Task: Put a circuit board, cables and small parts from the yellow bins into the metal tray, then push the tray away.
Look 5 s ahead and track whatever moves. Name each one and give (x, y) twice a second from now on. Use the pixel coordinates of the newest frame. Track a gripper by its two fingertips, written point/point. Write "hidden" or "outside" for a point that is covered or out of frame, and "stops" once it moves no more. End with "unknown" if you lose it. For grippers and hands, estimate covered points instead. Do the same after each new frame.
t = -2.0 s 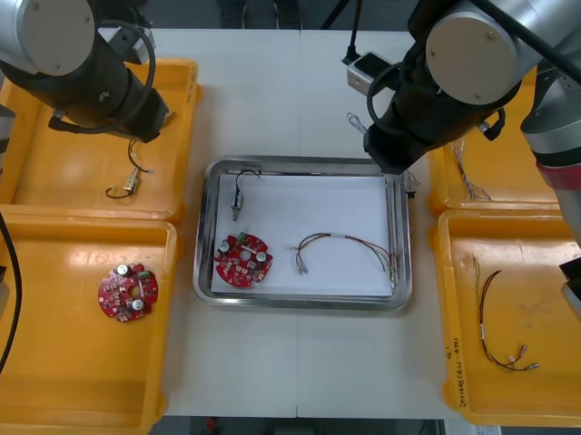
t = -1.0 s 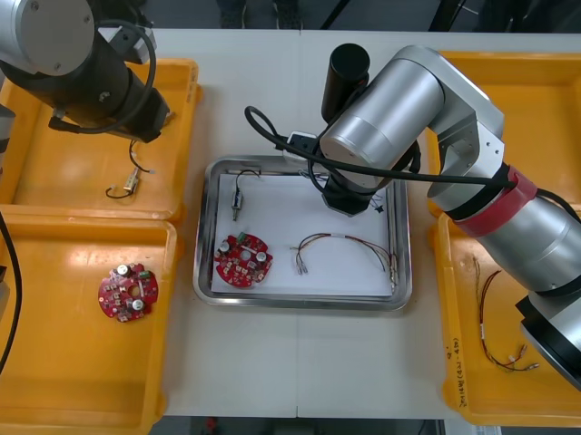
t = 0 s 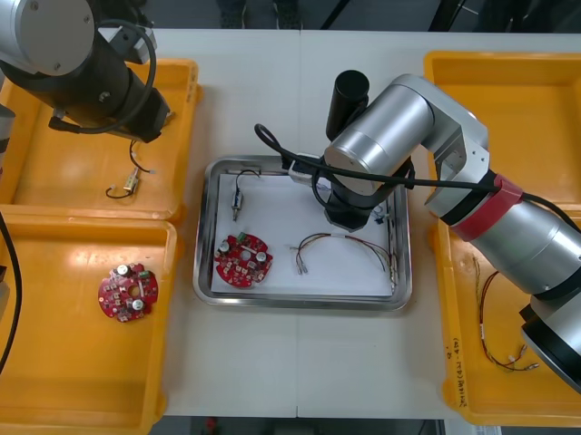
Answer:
small solenoid with black lead: (142, 143) (143, 143) (150, 143) (180, 147) (221, 163) (247, 185) (255, 199) (259, 206) stops
robot's left gripper: (149, 134)/(140, 132) (150, 134)/(141, 132) (155, 134)/(147, 132) (185, 139)/(177, 138) (227, 153)/(219, 152) (257, 175)/(249, 174) (260, 194)/(253, 193) (264, 201)/(256, 199) (275, 204)/(248, 197) (258, 192)/(229, 185) (189, 164)/(157, 159)
robot's right gripper: (341, 219)/(351, 195) (344, 221)/(353, 195) (364, 196)/(375, 169) (420, 133)/(445, 111) (529, 143)/(564, 134) outside outside outside outside stops

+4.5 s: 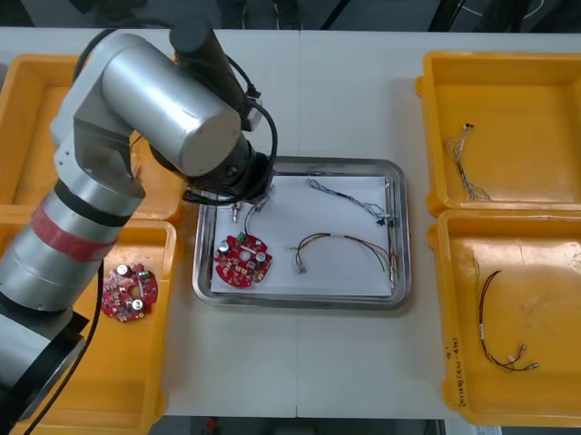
robot's left gripper: (258, 192)/(229, 185) (189, 164)/(157, 159) (119, 167)/(86, 162) (48, 193)/(12, 190) (12, 226)/outside (18, 213)/outside (28, 207)/outside (34, 212)/outside stops
robot's right gripper: outside outside (571, 228)/outside (526, 221)/(559, 211) (456, 232)/(482, 214) (399, 250)/(419, 223) (329, 278)/(345, 248) (304, 302)/(315, 271) (297, 325)/(303, 293) (302, 322)/(307, 291) (301, 317)/(304, 287)

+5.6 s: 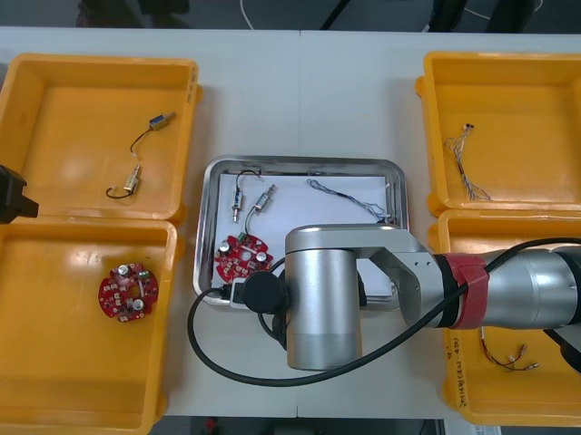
grey wire harness: (350, 201) (352, 198) (350, 185) (351, 158) (354, 133) (358, 114) (358, 97) (358, 81) (362, 72) (369, 70) (371, 69)
small solenoid with black lead: (260, 206) (263, 198) (261, 187) (264, 163) (269, 138) (273, 119) (275, 101) (277, 85) (282, 75) (289, 71) (292, 69)
metal tray with white liner: (303, 233) (304, 227) (303, 214) (306, 184) (310, 155) (313, 134) (315, 115) (317, 99) (323, 90) (328, 87) (330, 86)
round red circuit board: (242, 260) (244, 253) (244, 240) (250, 215) (254, 186) (258, 164) (260, 143) (264, 126) (270, 118) (277, 113) (280, 111)
red, black and yellow cable: (343, 255) (343, 251) (343, 236) (345, 206) (349, 178) (352, 157) (353, 138) (355, 121) (359, 111) (363, 109) (364, 108)
small solenoid with black lead: (241, 194) (245, 188) (243, 177) (246, 155) (250, 129) (254, 110) (257, 92) (259, 76) (264, 68) (272, 63) (275, 61)
robot's right gripper: (299, 316)/(302, 288) (299, 302)/(300, 293) (299, 285)/(300, 277) (306, 255)/(306, 247) (312, 218)/(312, 211) (315, 196)/(315, 190) (318, 173)/(318, 167) (319, 152)/(320, 146) (316, 144)/(316, 139) (330, 140)/(331, 135) (330, 153)/(332, 127)

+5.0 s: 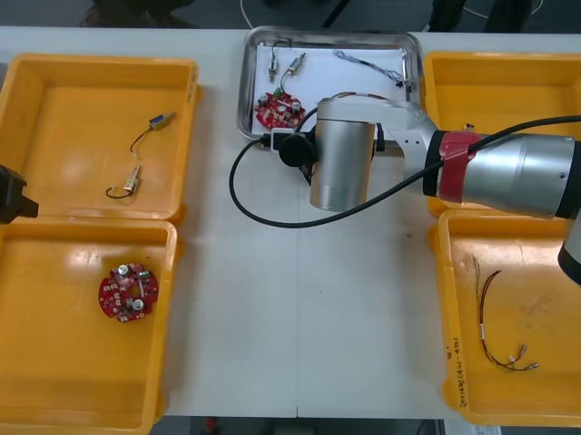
robot's right gripper: (330, 153)/(332, 127) (329, 149)/(333, 121) (334, 158)/(344, 126) (352, 144)/(372, 115) (369, 137)/(393, 112) (413, 125)/(442, 104) (480, 142)/(512, 128) (554, 174)/outside outside outside outside

